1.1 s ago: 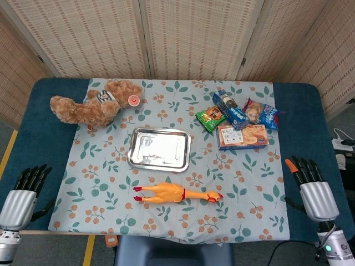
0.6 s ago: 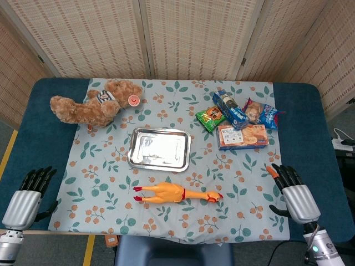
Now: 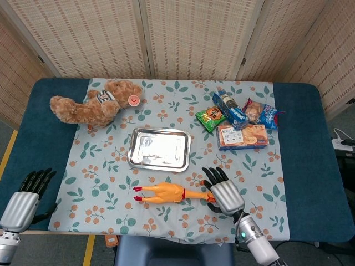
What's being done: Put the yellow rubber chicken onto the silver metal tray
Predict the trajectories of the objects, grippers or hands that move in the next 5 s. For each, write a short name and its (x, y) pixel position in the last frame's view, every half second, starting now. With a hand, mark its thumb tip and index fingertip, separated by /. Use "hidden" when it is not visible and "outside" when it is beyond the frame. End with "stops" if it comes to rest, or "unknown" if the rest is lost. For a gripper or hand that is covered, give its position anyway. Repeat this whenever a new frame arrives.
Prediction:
yellow rubber chicken: (175, 194) (175, 194) (175, 195) (169, 185) (154, 186) (144, 188) (141, 189) (143, 190) stops
left robot hand: (57, 203)/(56, 172) (52, 205)/(50, 172) (55, 206)/(55, 174) (73, 209)/(77, 178) (105, 213)/(115, 181) (119, 208)/(128, 176) (129, 202)/(135, 178) (131, 200)/(137, 180) (132, 200)/(137, 180) (134, 205)/(139, 180) (134, 204)/(140, 177)
right robot hand: (208, 203)/(204, 182) (195, 202)/(188, 183) (195, 199)/(192, 185) (188, 192)/(186, 180) (175, 192)/(172, 180) (165, 194)/(162, 181) (163, 194)/(160, 182) (164, 193)/(162, 181) (166, 192)/(164, 181) stops

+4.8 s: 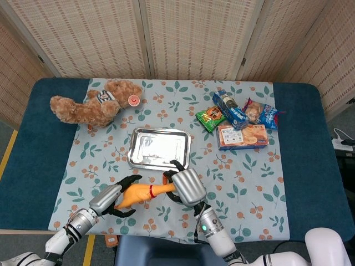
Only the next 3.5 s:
yellow rubber chicken: (145, 192) (144, 187) (144, 186) (148, 186) (161, 161) (170, 142) (159, 150) (165, 151)
left robot hand: (135, 211)/(141, 177) (133, 195)/(138, 177) (132, 193)/(137, 175) (134, 203)/(136, 168) (98, 199)/(98, 165) (69, 201)/(65, 168) (63, 198)/(57, 166) (64, 199)/(59, 167)
right robot hand: (167, 192)/(165, 181) (166, 191)/(165, 180) (168, 191)/(166, 179) (171, 189)/(170, 178) (182, 167)/(182, 156) (189, 151)/(191, 141) (179, 158)/(180, 146) (179, 163)/(180, 131)

